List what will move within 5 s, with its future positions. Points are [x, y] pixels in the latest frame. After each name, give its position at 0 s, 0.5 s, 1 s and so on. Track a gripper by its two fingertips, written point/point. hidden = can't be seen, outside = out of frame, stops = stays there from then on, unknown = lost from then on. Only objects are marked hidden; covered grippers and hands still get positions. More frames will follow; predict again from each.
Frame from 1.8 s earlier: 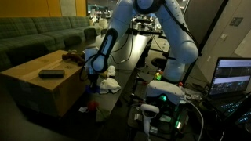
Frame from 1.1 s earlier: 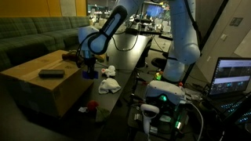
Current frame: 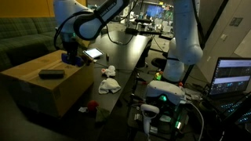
blue sponge: [72, 60] [62, 59] [59, 59] [60, 60] [59, 61] [59, 62] stops
gripper: [74, 63]/[74, 65] [65, 63]/[64, 64] [63, 63]/[62, 64] [63, 62]/[63, 63] [63, 59]/[62, 62] [58, 52]/[53, 60] [51, 52]/[45, 62] [49, 58]/[43, 68] [53, 64]/[49, 73] [56, 68]/[53, 76] [58, 69]/[55, 77]

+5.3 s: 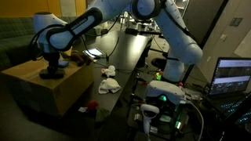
dark rectangular eraser: [52, 74] [53, 72] [60, 71] [78, 73] [92, 78] [97, 84] [98, 90] [99, 96] [100, 101] stops
gripper: [57, 72]/[55, 77] [57, 71]/[56, 76] [63, 69]/[63, 74] [81, 70]/[81, 74] [96, 76]/[96, 79] [99, 83]/[99, 87] [102, 89]/[100, 94] [102, 90]/[101, 95] [101, 88]/[99, 96] [98, 90]/[95, 98] [96, 94]/[93, 103]

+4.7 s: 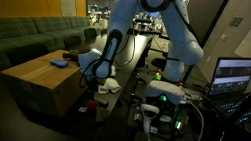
red plush radish with green leaves: [98, 111] [98, 111] [98, 111] [98, 111] [98, 111] [98, 111] [98, 108] [97, 101] [96, 92] [94, 82] [84, 72]
gripper: [97, 91]/[93, 100] [96, 95]/[92, 104] [94, 96]/[90, 105] [93, 97]/[89, 105] [93, 98]/[90, 106] [92, 103]/[90, 106] [92, 103]/[92, 104] [91, 95]/[90, 96] [90, 86]/[89, 87] [87, 76]/[87, 76] [76, 65]/[76, 66]

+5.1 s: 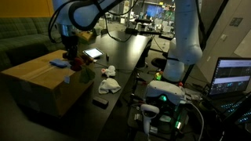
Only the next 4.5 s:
red plush radish with green leaves: [82, 70] [66, 67] [53, 69] [49, 71] stops
gripper: [74, 63]/[74, 64] [58, 57]/[57, 57] [43, 59]/[43, 60] [41, 60]/[40, 61] [43, 59]/[40, 62] [44, 52]/[36, 60] [48, 38]/[39, 46] [71, 29]/[63, 36] [94, 29]/[86, 35] [111, 35]/[105, 39]

